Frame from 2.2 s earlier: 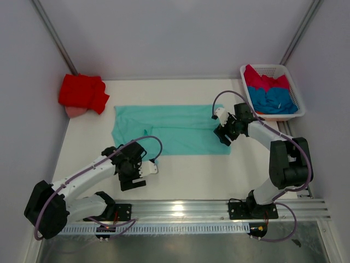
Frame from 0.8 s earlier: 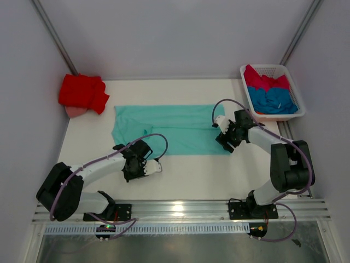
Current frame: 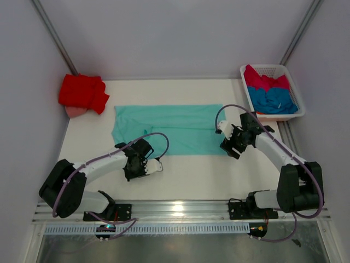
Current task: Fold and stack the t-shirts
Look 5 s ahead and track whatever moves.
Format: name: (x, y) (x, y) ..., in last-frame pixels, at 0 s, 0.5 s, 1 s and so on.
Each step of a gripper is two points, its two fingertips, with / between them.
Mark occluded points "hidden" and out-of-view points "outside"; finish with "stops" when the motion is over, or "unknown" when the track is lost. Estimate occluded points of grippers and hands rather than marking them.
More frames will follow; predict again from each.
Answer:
teal t-shirt: (167, 131) (167, 131) (167, 131) (167, 131) (167, 131) (166, 130) (167, 128) (169, 124) (169, 120) stops
robot's left gripper: (132, 178)/(132, 178) (132, 178)/(132, 178) (132, 178)/(132, 178) (133, 178)/(133, 178) (134, 173)/(134, 173) (140, 146)/(140, 146) (136, 130)/(136, 130) (121, 112)/(121, 112) (123, 96)/(123, 96) stops
robot's right gripper: (229, 155)/(235, 142) (229, 161)/(235, 148) (227, 161)/(232, 148) (228, 154)/(228, 153) (227, 151)/(227, 151) (224, 135)/(224, 135) (223, 133)/(223, 133) (223, 121)/(223, 121) (221, 114)/(221, 114) (221, 111)/(221, 111) (220, 111)/(220, 111)

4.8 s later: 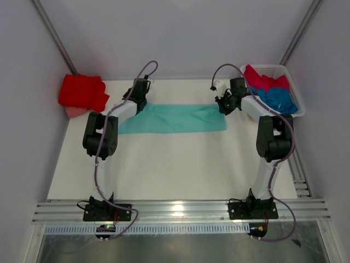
robot's left gripper: (126, 95)/(126, 95) (127, 97)/(127, 97) (128, 97)/(129, 98) (124, 95)/(134, 104) (127, 97)/(140, 105) (146, 108)/(157, 117) (150, 113)/(160, 122) (147, 114)/(157, 122) (146, 114)/(156, 122) (144, 116)/(154, 124) (140, 118)/(150, 125)
robot's right gripper: (220, 111)/(220, 111) (220, 111)/(220, 111) (219, 111)/(220, 110) (216, 113)/(225, 106) (205, 118)/(213, 109) (199, 128)/(205, 119) (199, 129)/(205, 121) (202, 124)/(209, 116) (202, 125)/(209, 118) (207, 121)/(215, 116) (208, 121)/(216, 116)

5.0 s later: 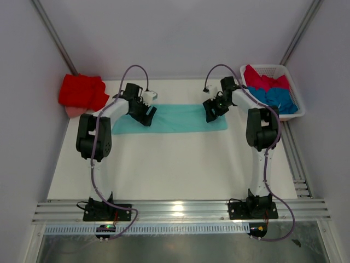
robot's left gripper: (140, 118)/(150, 125) (135, 119)/(145, 125) (133, 121)/(143, 127) (128, 124)/(138, 130) (127, 124)/(137, 130) (125, 124)/(135, 129) (122, 123)/(133, 129) (126, 122)/(136, 131) (142, 132)/(150, 143) (159, 133)/(166, 145) (149, 128)/(158, 140)
robot's right gripper: (208, 121)/(216, 116) (211, 121)/(220, 116) (213, 120)/(222, 116) (213, 121)/(222, 116) (214, 121)/(223, 116) (216, 120)/(225, 115) (217, 115)/(226, 108) (220, 109)/(230, 102) (224, 113)/(236, 107) (223, 106)/(234, 100) (221, 102)/(232, 96)

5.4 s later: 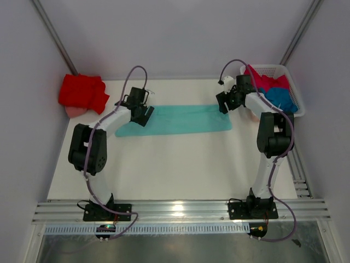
robot's left gripper: (130, 116)/(143, 123) (128, 118)/(141, 123) (132, 120)/(144, 124) (134, 118)/(147, 122) (133, 119)/(145, 122) (133, 118)/(144, 122) (133, 118)/(144, 121) (134, 111)/(146, 114) (135, 108)/(147, 111) (136, 108)/(147, 111) (134, 109)/(144, 113)
robot's right gripper: (220, 111)/(230, 104) (221, 114)/(231, 107) (219, 113)/(229, 107) (218, 116)/(227, 110) (218, 116)/(227, 110) (220, 123)/(230, 118) (222, 123)/(233, 118) (221, 127)/(232, 121) (216, 133)/(226, 125) (213, 135)/(223, 127) (219, 136)/(229, 127)

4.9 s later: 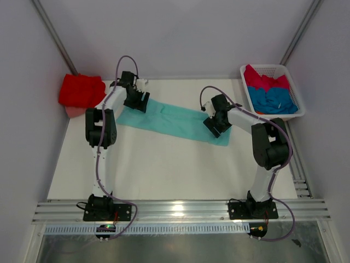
teal t-shirt: (173, 121) (174, 121) (174, 121) (174, 121) (175, 121) (179, 124) (178, 130) (177, 135) (177, 138) stops
robot's left gripper: (134, 108)/(145, 112) (133, 109)/(144, 113) (133, 109)/(144, 113) (133, 109)/(144, 114) (134, 109)/(144, 113) (137, 106)/(148, 111) (141, 105)/(151, 110) (141, 104)/(152, 109) (144, 103)/(155, 109) (149, 102)/(159, 109) (149, 102)/(159, 109)
robot's right gripper: (217, 136)/(227, 127) (221, 135)/(232, 127) (221, 128)/(231, 119) (218, 126)/(228, 118) (220, 127)/(230, 119) (222, 133)/(232, 125) (216, 144)/(225, 134) (212, 152)/(220, 142) (204, 160)/(211, 148) (193, 165)/(199, 153) (191, 164)/(197, 152)

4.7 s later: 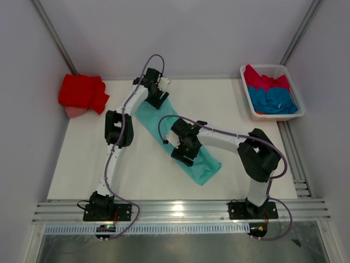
teal t-shirt: (177, 140) (178, 140) (178, 140) (178, 140) (178, 140) (178, 140) (178, 140) (178, 140) (176, 141) (171, 143) (166, 145)
robot's right gripper: (188, 165)/(194, 153) (195, 161)/(201, 148) (212, 148)/(221, 136) (215, 137)/(225, 126) (201, 137)/(210, 125) (203, 153)/(209, 140) (203, 161)/(209, 148) (203, 165)/(209, 153) (200, 170)/(204, 157) (194, 177)/(196, 163) (183, 181)/(184, 167)

